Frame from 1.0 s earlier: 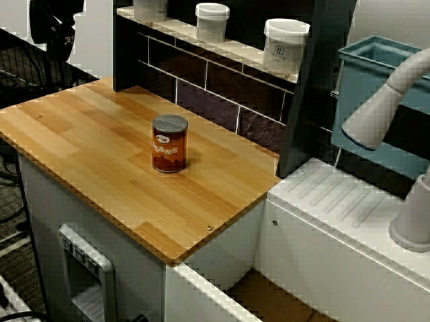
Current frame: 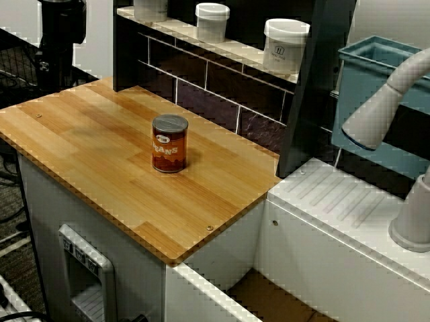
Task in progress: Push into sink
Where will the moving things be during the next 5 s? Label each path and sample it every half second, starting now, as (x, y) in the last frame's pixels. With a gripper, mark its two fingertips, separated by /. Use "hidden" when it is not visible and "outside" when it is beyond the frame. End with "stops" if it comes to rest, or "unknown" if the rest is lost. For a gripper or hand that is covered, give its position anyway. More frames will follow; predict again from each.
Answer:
orange beans can: (169, 144) (169, 144) (169, 144) (169, 144) (187, 156) (208, 167) (228, 178) (247, 190) (260, 233) (261, 290) (265, 285)
black robot gripper: (48, 87)/(55, 78) (72, 110)/(78, 102) (108, 130)/(115, 121) (126, 149)/(134, 140) (150, 172)/(159, 162) (167, 182)/(176, 172) (181, 194)/(191, 183) (189, 211)/(200, 199) (189, 223)/(201, 211) (183, 213)/(194, 201) (175, 201)/(186, 189)

